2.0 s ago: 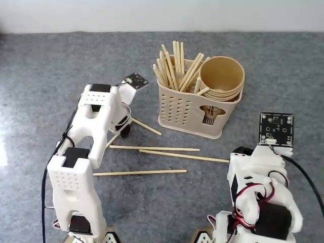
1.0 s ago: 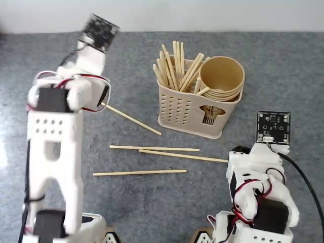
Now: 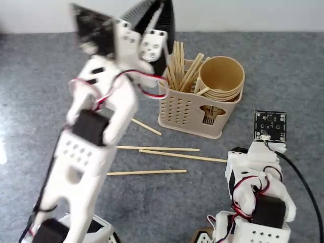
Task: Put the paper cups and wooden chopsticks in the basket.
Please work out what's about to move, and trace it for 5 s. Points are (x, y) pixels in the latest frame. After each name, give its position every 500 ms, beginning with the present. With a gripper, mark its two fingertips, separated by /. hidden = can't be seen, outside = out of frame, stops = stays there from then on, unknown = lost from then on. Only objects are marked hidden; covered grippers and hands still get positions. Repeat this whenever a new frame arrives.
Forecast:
wooden chopstick: (168, 46) (174, 84) stops
left gripper: (159, 0)/(167, 0) (175, 32)/(191, 36) (166, 62)/(186, 72) (156, 132)/(166, 144) (160, 165)/(164, 178) (166, 169)/(169, 183) (165, 167)/(168, 177) (162, 165)/(165, 176) (165, 162)/(168, 171) (149, 137)/(153, 144) (134, 113)/(137, 116)

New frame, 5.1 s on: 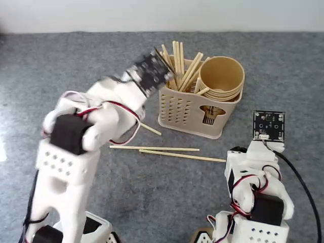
wooden chopstick: hidden hidden hidden (171, 48) (170, 65) (170, 81) stops
left gripper: (131, 108)/(134, 111) (143, 77)/(147, 79) (155, 46)/(160, 47) (168, 16)/(173, 16) (128, 38)/(139, 38) (89, 61)/(105, 61) (77, 92)/(89, 91) (65, 123)/(73, 122) (55, 147)/(60, 146) stops
right gripper: (236, 147)/(240, 147) (235, 147)/(239, 147) (233, 147)/(238, 147) (232, 147)/(236, 147) (232, 147)/(236, 147) (232, 147)/(236, 147) (212, 156)/(217, 153) (192, 165)/(198, 158) (171, 170)/(177, 160) (146, 158)/(153, 145) (142, 155)/(147, 144)

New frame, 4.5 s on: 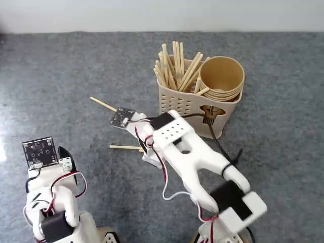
wooden chopstick: (154, 148) (154, 148) (151, 153) (151, 141) (141, 103) (173, 46) (183, 28) (185, 45) (186, 58) (186, 72) (186, 86)
wooden chopstick: (185, 156) (185, 156) (178, 168) (178, 156) hidden (184, 50) (181, 56) (181, 73) (181, 80) (180, 84) (179, 88)
left gripper: (55, 148)/(59, 146) (55, 148)/(59, 146) (55, 148)/(59, 146) (55, 148)/(60, 147) (55, 148)/(60, 147) (55, 148)/(60, 147) (55, 148)/(60, 147) (56, 149)/(60, 147) (58, 149)/(63, 147) (62, 149)/(66, 147) (65, 148)/(70, 147)
right gripper: (146, 158)/(153, 145) (142, 155)/(147, 144) (142, 151)/(145, 147) (143, 140)/(146, 135) (138, 107)/(142, 102) (167, 31)/(172, 29) (177, 0)/(183, 0) (182, 27)/(187, 26) (186, 60)/(192, 59) (191, 96)/(197, 94) (196, 132)/(203, 129)

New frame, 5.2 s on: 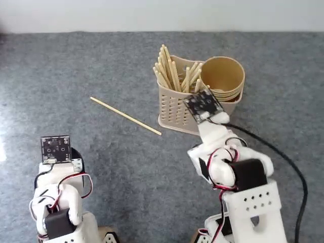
wooden chopstick: (126, 116) (126, 116) (126, 116) (126, 116) (126, 116) (126, 116) (123, 118) (109, 129) (106, 131) stops
left gripper: (67, 148)/(71, 147) (71, 140)/(75, 139) (75, 131)/(79, 131) (79, 123)/(84, 123) (83, 116)/(90, 114) (86, 109)/(96, 106) (90, 102)/(101, 99) (93, 100)/(99, 99) (92, 103)/(99, 102) (91, 105)/(99, 104) (92, 105)/(101, 104)
right gripper: (198, 147)/(205, 143) (206, 153)/(212, 151) (213, 160)/(220, 159) (221, 166)/(227, 167) (222, 167)/(228, 168) (223, 168)/(229, 170) stops

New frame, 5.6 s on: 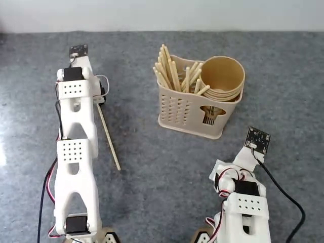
wooden chopstick: (186, 91) (186, 91) (186, 91) (186, 91) (186, 91) (186, 91) (186, 91) (185, 91) (185, 90) (179, 87) (179, 87)
wooden chopstick: (107, 131) (102, 133) (99, 130) (91, 118) (92, 108) (114, 82) (157, 44) (175, 46) (180, 75) (181, 82) (181, 82)
left gripper: (93, 105)/(103, 103) (96, 105)/(102, 105) (95, 100)/(100, 100) (87, 80)/(92, 80) (88, 64)/(93, 64) (104, 37)/(110, 36) (139, 6)/(145, 6) (158, 0)/(164, 0) (167, 30)/(178, 31) (149, 42)/(184, 45) (94, 94)/(105, 97)

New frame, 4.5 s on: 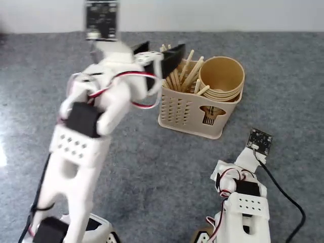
left gripper: (149, 42)/(184, 45) (94, 94)/(105, 97) (88, 129)/(92, 129) (88, 137)/(91, 137) (92, 149)/(96, 150) (92, 160)/(96, 160) (85, 164)/(90, 165) stops
right gripper: (225, 170)/(230, 172) (226, 170)/(231, 172) (225, 168)/(230, 170) (222, 156)/(227, 156) (215, 164)/(220, 164) (212, 171)/(216, 172) (212, 176)/(217, 176) stops

